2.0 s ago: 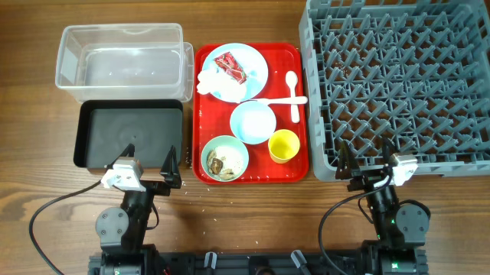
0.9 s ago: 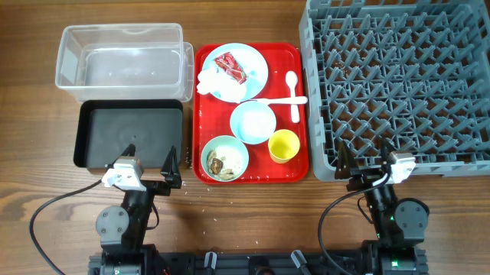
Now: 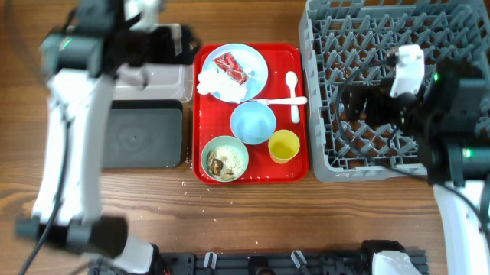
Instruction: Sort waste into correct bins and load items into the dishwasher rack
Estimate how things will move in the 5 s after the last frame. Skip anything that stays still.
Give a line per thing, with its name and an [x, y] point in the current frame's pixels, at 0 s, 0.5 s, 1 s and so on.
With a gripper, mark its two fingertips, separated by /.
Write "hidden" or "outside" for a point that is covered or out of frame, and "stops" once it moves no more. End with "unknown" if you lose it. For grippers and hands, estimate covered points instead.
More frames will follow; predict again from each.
red candy wrapper: [230, 67] hidden hidden [132, 55] [120, 58] stops
crumpled white napkin: [220, 84] [220, 84] [180, 77] [139, 70] [139, 70] [139, 70] [139, 70] hidden hidden hidden hidden
yellow cup: [284, 146] [284, 146] [284, 146] [284, 146] [284, 146] [286, 147] [268, 99] [269, 79] [300, 63] [360, 137] [345, 137]
robot's left gripper: [158, 44]/[199, 45] [220, 67]/[250, 79] [221, 45]/[221, 45] [122, 47]/[153, 40] [199, 76]/[229, 77] [269, 139]/[282, 144] [254, 104]/[254, 104] [255, 84]/[255, 84] [254, 86]/[255, 81] [206, 94]/[220, 91] [199, 95]/[218, 92]
robot's right gripper: [340, 87]/[380, 80] [330, 95]/[365, 90] [329, 96]/[365, 92] [329, 97]/[365, 93] [329, 96]/[365, 92] [329, 96]/[365, 92] [318, 91]/[347, 88] [279, 91]/[283, 74] [306, 72]/[311, 68] [355, 131]/[380, 140] [330, 113]/[364, 121]

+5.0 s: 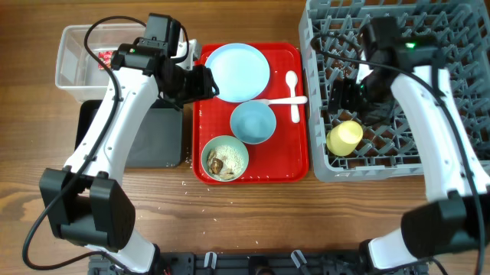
light blue bowl: [253, 122] [253, 122] [258, 115] [299, 70] [366, 5] hidden hidden [329, 37] stops
mint green bowl: [224, 158] [224, 158] [224, 158] [224, 158] [224, 158] [224, 158] [224, 158] [224, 158] [219, 160] [165, 112] [158, 113]
rice and food scraps: [224, 163] [224, 163] [224, 163] [224, 163] [224, 163] [224, 163] [224, 163] [224, 163] [219, 166] [156, 117] [145, 135]
robot's left gripper: [199, 95]/[218, 92] [195, 104]/[211, 102] [174, 102]/[191, 97] [172, 102]/[193, 96] [171, 102]/[192, 96] [171, 102]/[193, 96] [175, 111]/[198, 106] [248, 156]/[259, 156] [242, 160]/[242, 160] [173, 102]/[173, 102] [148, 100]/[148, 99]
robot's right gripper: [330, 113]/[364, 121] [269, 102]/[296, 105] [274, 120]/[281, 121] [348, 56]/[348, 56] [377, 4]/[377, 4] [343, 22]/[360, 15] outside [384, 30]/[432, 43] [382, 38]/[429, 50] [381, 44]/[428, 56] [380, 49]/[427, 61]

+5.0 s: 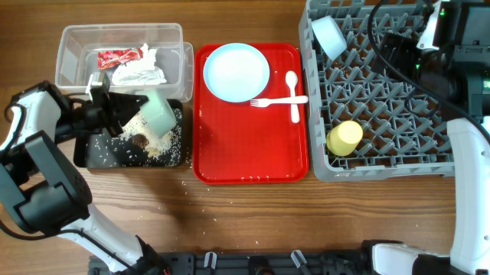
mint green bowl: [158, 113] [162, 108] [200, 125] [226, 136] [239, 124] [308, 73] [375, 66] [354, 83] [337, 97] [335, 100] [334, 101]
robot's left gripper: [148, 100]/[148, 99] [149, 93]/[149, 93] [241, 132]/[241, 132] [156, 84]/[182, 74] [105, 90]/[130, 73] [103, 91]/[132, 71] stops
robot's right gripper: [380, 49]/[427, 61] [380, 50]/[427, 62] [369, 50]/[414, 61] [282, 79]/[314, 83] [246, 129]/[248, 128] [370, 69]/[370, 69] [383, 57]/[383, 57] [366, 64]/[366, 63] [320, 63]/[345, 50] [244, 77]/[270, 79] [266, 82]/[266, 82]

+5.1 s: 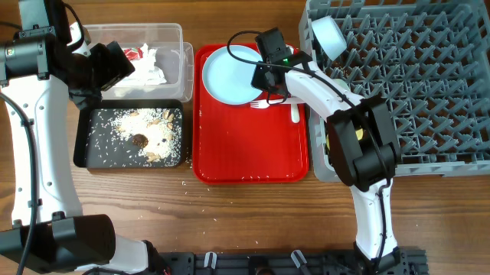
light blue plate: [235, 75] [334, 24] [361, 42] [379, 61] stops
pale pink plastic fork: [279, 102] [279, 104] [279, 104] [279, 104] [279, 104] [279, 103] [278, 98] [277, 95] [277, 93] hidden [399, 141]
robot's right gripper: [266, 83]/[266, 83] [382, 6]/[382, 6] [421, 28]/[421, 28] [371, 49]/[410, 30] [278, 60]/[305, 70] [275, 104]/[287, 113] [274, 96]/[286, 103] [270, 86]/[284, 96] [275, 95]/[276, 95] [293, 83]/[295, 83] [391, 103]/[402, 115]

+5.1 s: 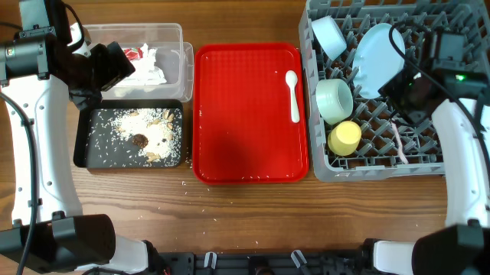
white plastic spoon: [293, 95] [289, 97] [283, 100] [276, 104] [266, 110] [255, 114] [255, 114] [250, 120] [296, 117] [378, 119] [390, 138]
robot's right gripper: [387, 91]/[402, 106] [258, 75]/[281, 73] [277, 98]/[297, 96] [271, 109]/[278, 109] [269, 111]/[269, 111] [263, 76]/[276, 75] [243, 97]/[254, 96] [237, 104]/[239, 104] [267, 84]/[267, 84] [427, 97]/[427, 99] [375, 89]/[414, 108]

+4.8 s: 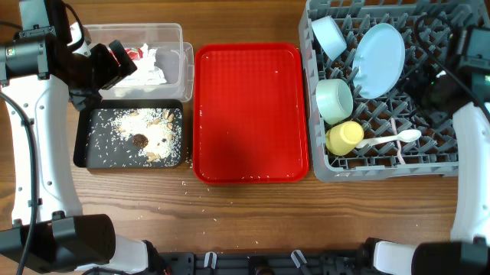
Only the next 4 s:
robot's left gripper: [100, 92]/[135, 68] [100, 92]/[135, 68] [101, 92]/[136, 68] [101, 92]/[136, 68] [99, 92]/[135, 68] [121, 90]/[164, 92] [134, 141]/[174, 145] [136, 144]/[176, 149] [136, 144]/[176, 149]
robot's right gripper: [405, 86]/[426, 109] [400, 117]/[448, 135] [352, 136]/[389, 137] [355, 136]/[387, 141] stops

